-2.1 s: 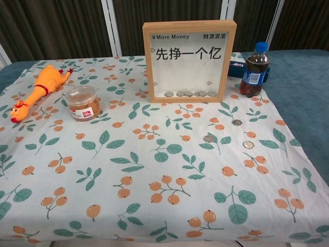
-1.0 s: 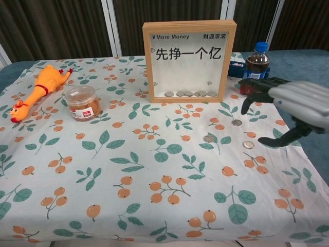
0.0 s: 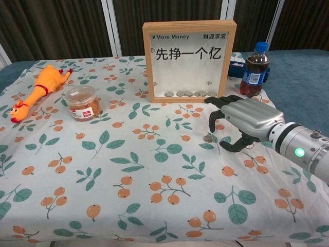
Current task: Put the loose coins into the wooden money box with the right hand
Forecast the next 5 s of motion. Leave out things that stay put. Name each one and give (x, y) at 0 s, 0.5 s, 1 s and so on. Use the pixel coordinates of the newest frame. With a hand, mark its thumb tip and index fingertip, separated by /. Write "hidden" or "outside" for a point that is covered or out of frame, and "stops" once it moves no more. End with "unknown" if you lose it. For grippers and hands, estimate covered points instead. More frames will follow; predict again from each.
silver coin: (208, 138) (208, 138) (208, 138) (208, 138) (209, 138) (210, 137) (210, 136) (209, 132) (212, 86) (224, 0) hidden
five-fingered robot hand: (221, 143)/(212, 131) (217, 147)/(209, 136) (216, 146)/(208, 136) (215, 145)/(208, 136) (213, 143)/(208, 136) (211, 142)/(208, 137) (210, 139)/(209, 135) (210, 133)/(210, 130) (213, 86)/(212, 84) (225, 0)/(224, 0) outside

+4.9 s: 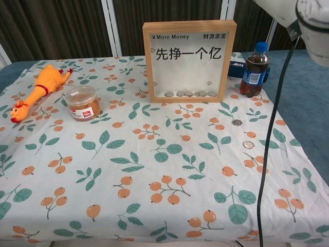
silver coin: hidden (200, 11) (205, 19) (202, 20) (191, 92) stops
five-fingered robot hand: outside (201, 11)/(201, 8) (205, 18)/(205, 15) (202, 20)/(202, 16) (202, 21)/(202, 13) (239, 40)/(226, 19) (278, 110)/(265, 96) (272, 144)/(262, 133) (264, 150)/(255, 141) (260, 150)/(251, 142) (258, 150)/(250, 142)

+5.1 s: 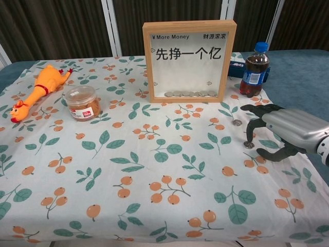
silver coin: (249, 145) (248, 144) (248, 144) (249, 144) (245, 138) (230, 68) hidden hidden (200, 14) (203, 20) (204, 22)
five-fingered robot hand: (258, 150)/(250, 142) (253, 150)/(245, 143) (250, 149)/(245, 143) (248, 147)/(246, 143) (245, 139)/(244, 136) (230, 66)/(229, 61) (220, 0)/(220, 0) (203, 3)/(203, 2) (199, 15)/(200, 11) (203, 20)/(203, 16) (203, 21)/(203, 16)

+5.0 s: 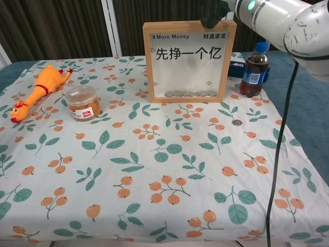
silver coin: (204, 22) (198, 82) (196, 94) stops
five-fingered robot hand: (203, 21)/(203, 16) (214, 13)/(209, 3) (266, 63)/(259, 49) (270, 112)/(262, 99) (255, 125)/(248, 114) (244, 128)/(238, 117) (243, 129)/(237, 120) (242, 129)/(236, 120) (241, 128)/(236, 121) (240, 126)/(235, 121) (238, 124)/(235, 120)

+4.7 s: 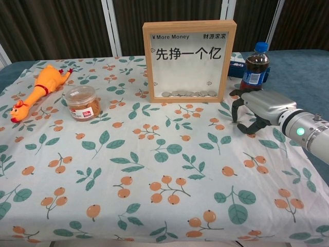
silver coin: (237, 122) (236, 121) (235, 118) (230, 101) (232, 27) (218, 2) (202, 13) (201, 20) (192, 77) (189, 93) (189, 93)
five-fingered robot hand: (239, 126)/(235, 121) (237, 123)/(235, 119) (235, 119)/(235, 116) (231, 104)/(230, 100) (234, 28)/(233, 23) (220, 2)/(219, 1) (202, 13)/(203, 11) (201, 20)/(202, 16) (204, 19)/(200, 12) outside outside

